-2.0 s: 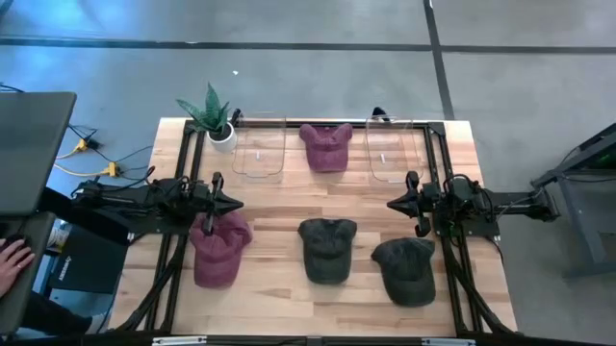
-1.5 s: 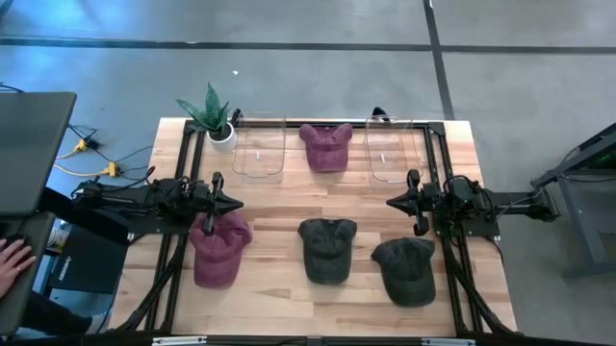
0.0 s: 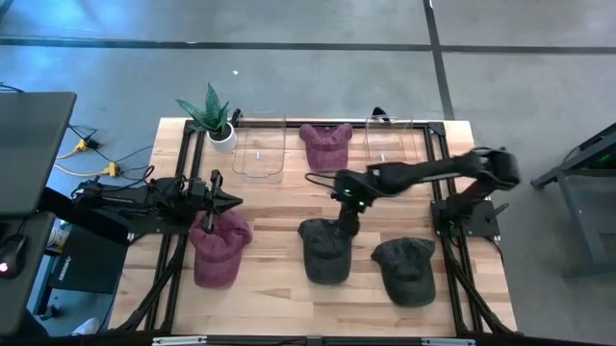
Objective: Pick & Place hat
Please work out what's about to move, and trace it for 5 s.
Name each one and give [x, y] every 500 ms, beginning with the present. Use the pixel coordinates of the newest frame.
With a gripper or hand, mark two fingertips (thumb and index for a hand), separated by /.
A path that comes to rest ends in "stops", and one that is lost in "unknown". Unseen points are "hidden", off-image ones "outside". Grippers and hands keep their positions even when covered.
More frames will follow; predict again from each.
dark gray baseball cap: [327, 250] [328, 251] [321, 266] [316, 248] [316, 240] [316, 242] [311, 253] [308, 251] [306, 250] [316, 255] [330, 260]
robot's left gripper: [243, 203]/[243, 203] [243, 204]/[243, 204] [237, 206]/[237, 206] [257, 209]/[257, 209] [311, 209]/[310, 226] [312, 225]/[309, 244] [299, 261]/[298, 262] [300, 256]/[300, 256] [306, 249]/[306, 249] [312, 242]/[311, 242] [301, 258]/[294, 263]
robot's right gripper: [339, 223]/[342, 213] [344, 234]/[347, 226] [338, 243]/[338, 242] [329, 221]/[329, 221] [326, 216]/[326, 216] [327, 221]/[327, 221] [340, 246]/[339, 246] [334, 238]/[330, 225] [340, 262]/[329, 246] [338, 261]/[330, 247] [343, 268]/[341, 266]

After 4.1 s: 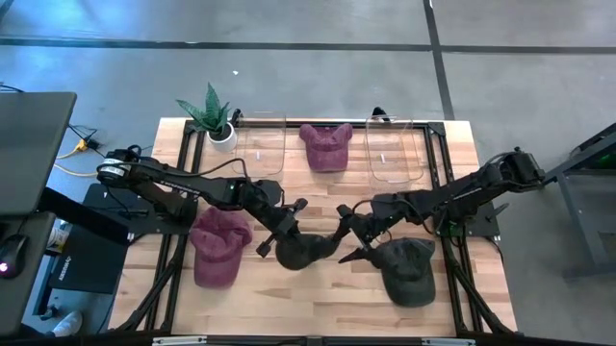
dark gray baseball cap: [305, 250] [319, 256] [333, 262] [344, 266] [338, 265] [314, 263] [282, 243] [269, 191] [257, 139] [258, 132] [263, 133]
hand on the left: outside outside outside outside outside outside outside outside [216, 333]/[186, 312] [222, 326]/[196, 303] [233, 321]/[202, 298]
robot's left gripper: [307, 247]/[307, 247] [311, 244]/[310, 245] [306, 257]/[296, 265] [328, 237]/[319, 253] [331, 257]/[321, 268] [310, 269]/[308, 270] [289, 225]/[289, 225] [279, 136]/[279, 136] [269, 117]/[269, 117] [270, 126]/[270, 126] [275, 128]/[275, 128]
robot's right gripper: [338, 261]/[328, 244] [336, 259]/[330, 249] [342, 267]/[342, 266] [336, 257]/[336, 256] [335, 254]/[335, 254] [343, 250]/[343, 249] [346, 254]/[342, 246] [345, 254]/[343, 246] [342, 247]/[340, 239] stops

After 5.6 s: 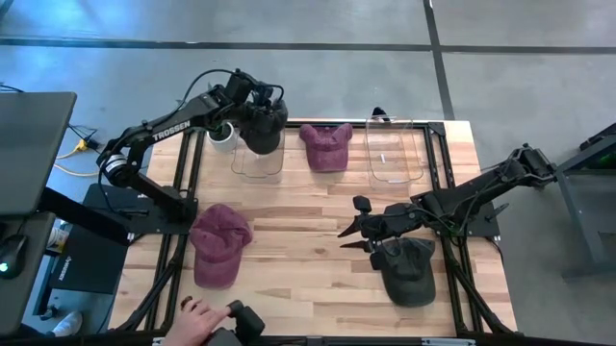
dark gray baseball cap: [264, 126] [260, 130] [260, 131] [261, 134] stops
hand on the left: [230, 309]/[191, 300] [212, 321]/[192, 330] [204, 325]/[195, 333] [215, 329]/[193, 325] [225, 332]/[191, 318] [231, 336]/[190, 314] [219, 338]/[190, 322] [207, 341]/[190, 330] [200, 342]/[190, 335] outside outside
robot's left gripper: [276, 109]/[272, 119] [266, 104]/[267, 115] [261, 101]/[266, 110] [262, 111]/[268, 123] [265, 117]/[265, 119] [264, 127]/[264, 127] [260, 116]/[258, 118] [247, 105]/[246, 115] [263, 123]/[266, 131] [286, 176]/[285, 178] [292, 194]/[293, 195]
robot's right gripper: [341, 246]/[339, 238] [341, 246]/[339, 238] [341, 247]/[339, 238] [339, 250]/[337, 241] [337, 254]/[335, 246] [337, 254]/[335, 246] [338, 254]/[335, 246] [339, 257]/[336, 249] [332, 236]/[331, 228] [329, 214]/[330, 203] [328, 189]/[328, 176]

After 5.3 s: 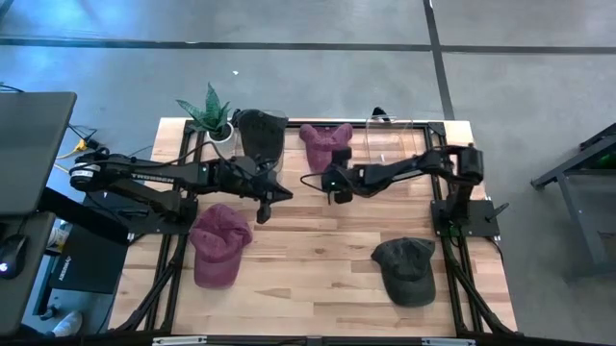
maroon baseball cap: [326, 147] [323, 148] [329, 149] [344, 154] [347, 158] [344, 158] [339, 159] [337, 178] [338, 195] [338, 204] [339, 212]
robot's left gripper: [293, 195]/[293, 196] [293, 200]/[292, 202] [300, 187]/[300, 188] [318, 197]/[318, 199] [329, 177]/[329, 183] [341, 169]/[340, 174] [341, 174]/[341, 175] [325, 191]/[325, 191] [319, 220]/[319, 220] stops
robot's right gripper: [333, 174]/[332, 163] [331, 158]/[332, 154] [333, 163]/[333, 163] [364, 171]/[364, 171] [365, 172]/[365, 172] [362, 174]/[363, 173] [359, 177]/[360, 177] [350, 229]/[352, 216] [365, 257]/[357, 242] [359, 198]/[361, 182] [352, 216]/[348, 206]

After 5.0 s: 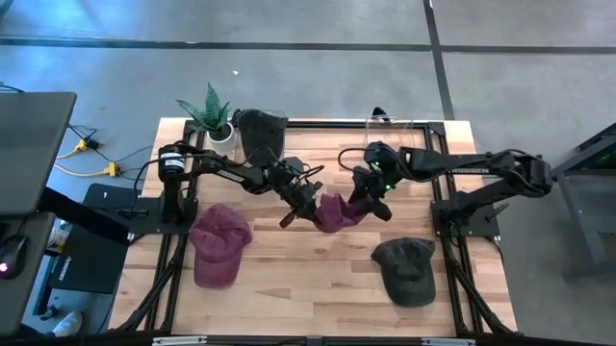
maroon baseball cap: [339, 212] [346, 224] [349, 220] [352, 218] [352, 217] [353, 224] [369, 204] [386, 142] [386, 136] [385, 134] [387, 129]
robot's left gripper: [322, 223]/[322, 223] [321, 222]/[321, 222] [322, 220]/[322, 220] [322, 220]/[322, 220] [323, 220]/[323, 220] [329, 213]/[326, 219] [317, 195]/[311, 209] [316, 194]/[310, 208] [317, 209]/[311, 223] stops
robot's right gripper: [352, 216]/[348, 206] [363, 250]/[362, 249] [361, 245]/[354, 238] [367, 248]/[362, 230] [361, 241]/[357, 225] [359, 243]/[359, 241] [378, 198]/[378, 198] [399, 115]/[399, 113] [391, 128]/[391, 126] [391, 118]/[393, 111] [398, 113]/[407, 98]

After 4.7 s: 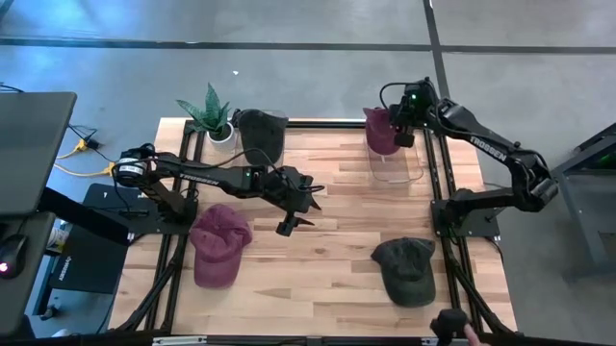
dark gray baseball cap: [406, 270] [406, 270] [406, 270] [404, 276] [399, 286] [397, 290] [397, 290] [394, 296] [391, 303] stops
robot's left gripper: [320, 210]/[314, 224] [318, 209]/[314, 223] [316, 223]/[312, 238] [317, 229]/[312, 244] [318, 229]/[312, 244] [318, 227]/[313, 242] [318, 226]/[314, 241] [318, 225]/[315, 240] [319, 219]/[317, 234] stops
robot's right gripper: [393, 120]/[396, 108] [385, 144]/[392, 129] [395, 251]/[398, 237] [413, 262]/[419, 249] [398, 264]/[398, 262] [385, 256]/[385, 255] [405, 259]/[409, 251] [394, 270]/[398, 259] [387, 272]/[388, 262] [383, 262]/[383, 261] [370, 254]/[370, 252]

